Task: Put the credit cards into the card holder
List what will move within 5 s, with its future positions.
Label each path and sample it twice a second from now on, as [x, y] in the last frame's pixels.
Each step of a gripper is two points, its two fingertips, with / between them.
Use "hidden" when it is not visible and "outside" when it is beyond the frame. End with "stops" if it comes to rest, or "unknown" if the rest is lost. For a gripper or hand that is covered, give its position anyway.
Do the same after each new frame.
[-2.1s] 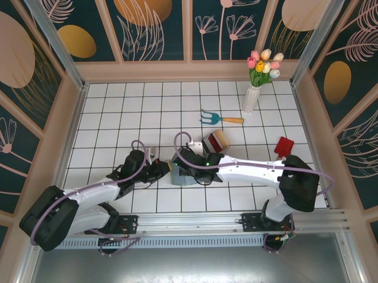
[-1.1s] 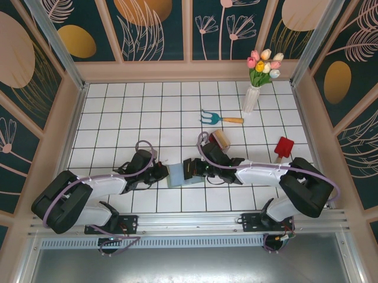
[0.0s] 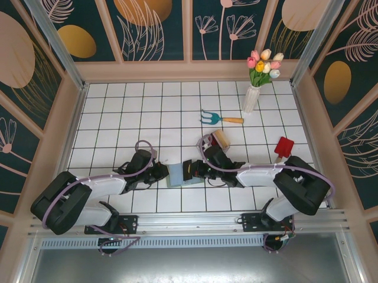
black credit card: [188, 170] [185, 171] [183, 173] [180, 174] [178, 174] stops
robot's left gripper: [167, 172]/[168, 171] [167, 172]/[167, 171] [163, 171]/[166, 170] [164, 174]/[165, 173] [164, 173]/[166, 172] [164, 173]/[165, 173] [165, 174]/[165, 173] [163, 173]/[164, 173] [164, 163]/[168, 161] [179, 152]/[187, 148] [179, 154]/[187, 149]
robot's right gripper: [190, 169]/[190, 169] [187, 171]/[187, 171] [187, 173]/[187, 173] [183, 173]/[183, 173] [181, 172]/[181, 172] [177, 172]/[180, 173] [179, 173]/[179, 173] [177, 170]/[184, 171] [197, 148]/[207, 148] [204, 143]/[213, 140] [206, 147]/[214, 143]

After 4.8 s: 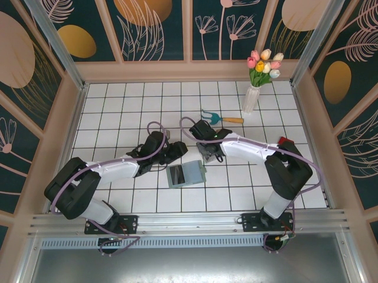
robot's right gripper: [206, 146]/[214, 143] [207, 147]/[214, 143] [210, 143]/[213, 142] [211, 141]/[211, 141] [210, 141]/[211, 140] [211, 141]/[212, 141] stops

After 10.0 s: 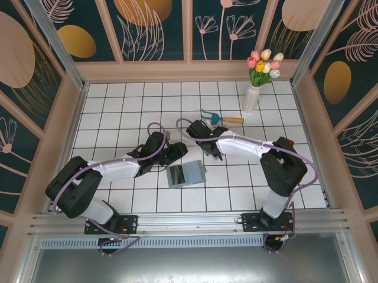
black credit card: hidden hidden hidden [203, 130] [201, 134] [199, 138] [196, 136] [187, 133] [185, 134] stops
black credit card: hidden hidden hidden [203, 130] [201, 134] [199, 138] [196, 136] [187, 133] stops
robot's left gripper: [179, 155]/[187, 150] [179, 155]/[187, 150] [179, 155]/[187, 150] [179, 144]/[186, 137] [179, 142]/[185, 133] [177, 144]/[183, 135] [171, 143]/[178, 135] [175, 139]/[179, 135] [178, 136]/[179, 133] [178, 136]/[180, 132] [180, 133]/[180, 133]
robot's right gripper: [216, 141]/[217, 141] [214, 141]/[214, 141] [213, 136]/[213, 136] [210, 126]/[210, 126] [205, 132]/[205, 132] [202, 134]/[202, 134] [206, 128]/[207, 128] [193, 132]/[194, 132] stops

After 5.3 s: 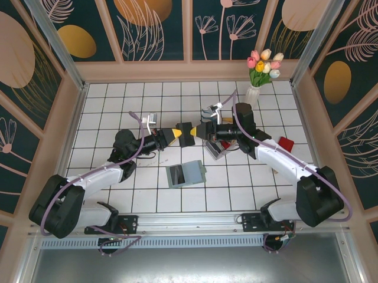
black credit card: [187, 134] [187, 135] [187, 135] [187, 136] [188, 136] [188, 136] [188, 136] [188, 136] [188, 136] [189, 135] [201, 133]
robot's right gripper: [191, 132]/[193, 133] [189, 134]/[190, 134] [189, 134]/[191, 134] [190, 134]/[192, 135] [192, 135]/[192, 135] [192, 133]/[194, 134] [189, 135]/[192, 136] [190, 135]/[191, 136] [191, 134]/[192, 135] [192, 133]/[193, 134] [201, 130]/[201, 131]

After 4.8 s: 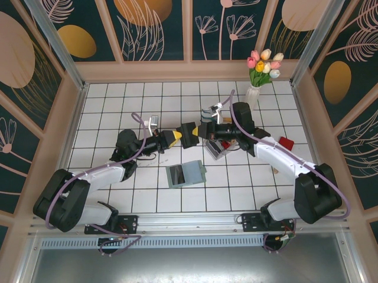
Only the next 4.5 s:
black credit card: [185, 137] [177, 140] [174, 142] [175, 143] [176, 143] [177, 144] [179, 160] [181, 169] [181, 172] [181, 173]
black credit card: [190, 134] [213, 132] [215, 142] [215, 142] [214, 144] [214, 145] hidden hidden hidden hidden
robot's left gripper: [181, 135]/[181, 135] [173, 139]/[173, 139] [170, 141]/[170, 141] [170, 142]/[170, 142] [172, 143]/[172, 142] [172, 143]/[172, 142] [173, 150]/[173, 150] [177, 168]/[177, 168] [177, 169]/[177, 169] [177, 171]/[177, 171]
robot's right gripper: [194, 132]/[195, 132] [215, 131]/[216, 131] [219, 138]/[219, 138] [216, 135]/[216, 134] [214, 140]/[215, 140] [214, 144]/[216, 142] [209, 135]/[216, 132] [199, 159]/[205, 159] [197, 165]/[203, 165] [198, 166]/[202, 167]

